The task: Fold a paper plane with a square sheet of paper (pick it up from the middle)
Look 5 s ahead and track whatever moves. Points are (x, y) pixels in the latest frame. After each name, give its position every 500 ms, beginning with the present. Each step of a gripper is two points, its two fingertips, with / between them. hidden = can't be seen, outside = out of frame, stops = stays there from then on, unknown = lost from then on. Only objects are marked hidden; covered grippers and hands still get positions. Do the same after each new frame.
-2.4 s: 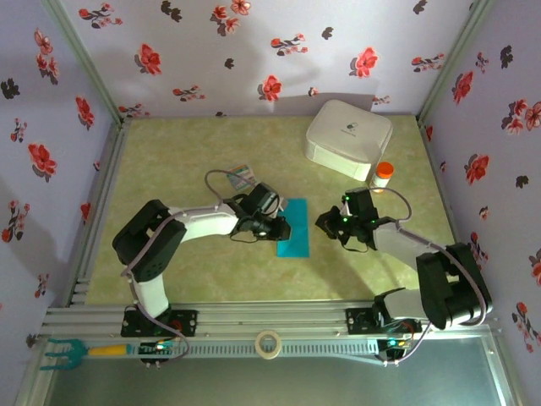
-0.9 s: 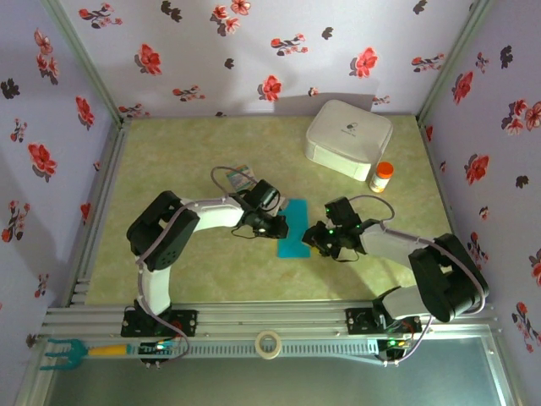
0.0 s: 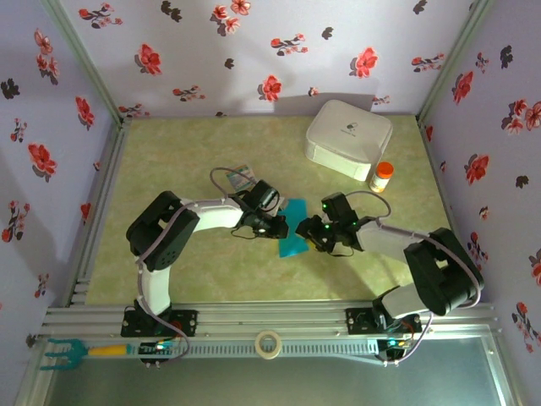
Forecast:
blue sheet of paper: (293, 227) (293, 227) (293, 227) (292, 227) (295, 223) (307, 214) (319, 208) (322, 206) (319, 207) (309, 213) (298, 220)
robot's left gripper: (285, 236)/(286, 236) (285, 236)/(286, 236) (285, 236)/(286, 236) (282, 235)/(286, 236) (277, 228)/(284, 229) (262, 214)/(270, 215) (246, 207)/(256, 207) (235, 204)/(247, 204) (226, 203)/(238, 203) (216, 203)/(228, 202) (215, 205)/(227, 204)
robot's right gripper: (298, 233)/(307, 241) (300, 222)/(307, 230) (301, 223)/(306, 228) (304, 225)/(305, 227) (305, 223)/(305, 223) (315, 206)/(315, 206) (323, 203)/(324, 203) (325, 200)/(325, 200) (322, 201)/(322, 201) (304, 212)/(304, 211) (285, 217)/(286, 217)

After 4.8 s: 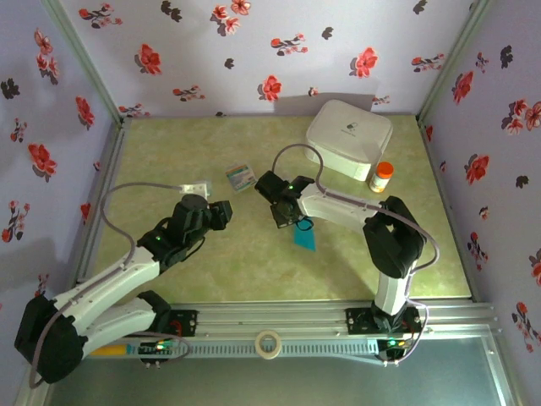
blue sheet of paper: (302, 218) (292, 222) stops
robot's left gripper: (215, 204)/(227, 203) (217, 207)/(229, 206) (241, 211)/(252, 210) (259, 220)/(269, 219) (262, 221)/(272, 219) (264, 221)/(273, 219) (264, 224)/(274, 221) (265, 228)/(275, 224) (269, 230)/(278, 226) (272, 229)/(279, 226) (276, 226)/(280, 224)
robot's right gripper: (291, 216)/(292, 216) (268, 219)/(276, 217) (301, 217)/(306, 220) (296, 219)/(297, 220) (295, 226)/(297, 228) stops

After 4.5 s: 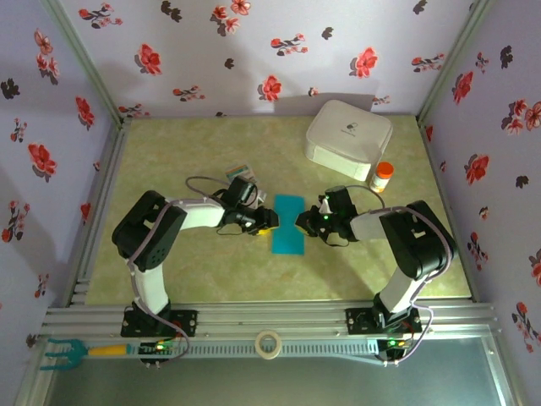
robot's left gripper: (272, 229)/(279, 226) (276, 226)/(280, 224) (277, 225)/(277, 225) (273, 221)/(274, 221) (273, 221)/(273, 221) (273, 222)/(273, 222) (273, 222)/(273, 222) (273, 222)/(273, 222) (273, 222)/(273, 222) (268, 220)/(274, 217) (255, 211)/(262, 208)
robot's right gripper: (296, 224)/(297, 226) (296, 224)/(297, 225) (294, 220)/(298, 225) (289, 218)/(299, 220) (270, 247)/(283, 236) (274, 253)/(284, 239) (277, 247)/(284, 238) (278, 243)/(282, 239) (280, 241)/(281, 241) stops

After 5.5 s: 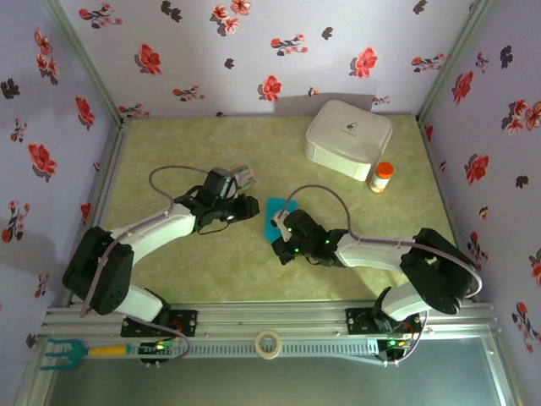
blue sheet of paper: (281, 226) (280, 230) (279, 236) stops
robot's left gripper: (252, 211)/(258, 209) (261, 206)/(266, 205) (274, 211)/(277, 210) (272, 221)/(275, 220) stops
robot's right gripper: (275, 245)/(275, 245) (270, 248)/(270, 248) (270, 251)/(270, 251) (272, 249)/(272, 249) (282, 246)/(283, 246) stops

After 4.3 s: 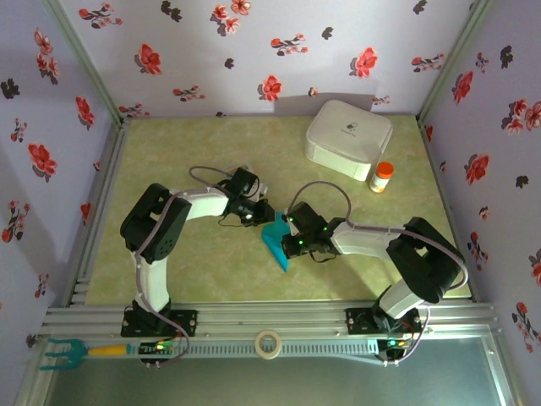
robot's left gripper: (272, 222)/(274, 221) (272, 222)/(274, 221) (271, 221)/(275, 220) (265, 213)/(269, 212) (271, 231)/(271, 231) (272, 236)/(272, 236) (270, 239)/(270, 239) stops
robot's right gripper: (286, 247)/(286, 247) (286, 248)/(286, 248) (286, 247)/(286, 247) (283, 245)/(283, 245) (282, 245)/(283, 245) (282, 245)/(283, 245) (282, 245)/(283, 245) (282, 245)/(283, 244) (277, 237)/(282, 237) (268, 250)/(269, 250) (269, 254)/(269, 254)

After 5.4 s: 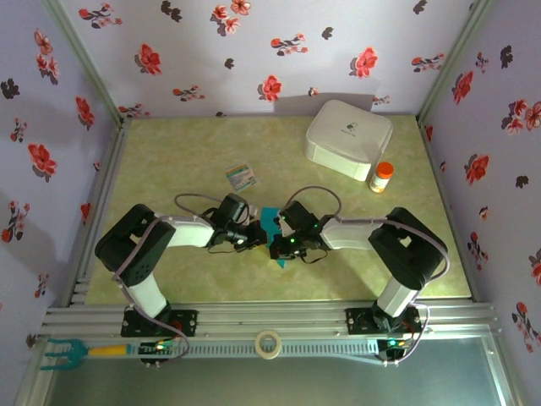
robot's left gripper: (268, 242)/(268, 242) (269, 242)/(269, 242) (269, 241)/(269, 241) (269, 241)/(269, 241) (269, 241)/(269, 241) (268, 240)/(268, 240) (268, 239)/(268, 239) (270, 237)/(270, 237) (255, 226)/(255, 226) (267, 225)/(267, 225) (265, 234)/(265, 233)
robot's right gripper: (272, 256)/(273, 256) (278, 261)/(279, 261) (272, 258)/(273, 258) (276, 264)/(278, 264) (282, 260)/(283, 260) (271, 246)/(271, 246) (275, 249)/(275, 249) stops

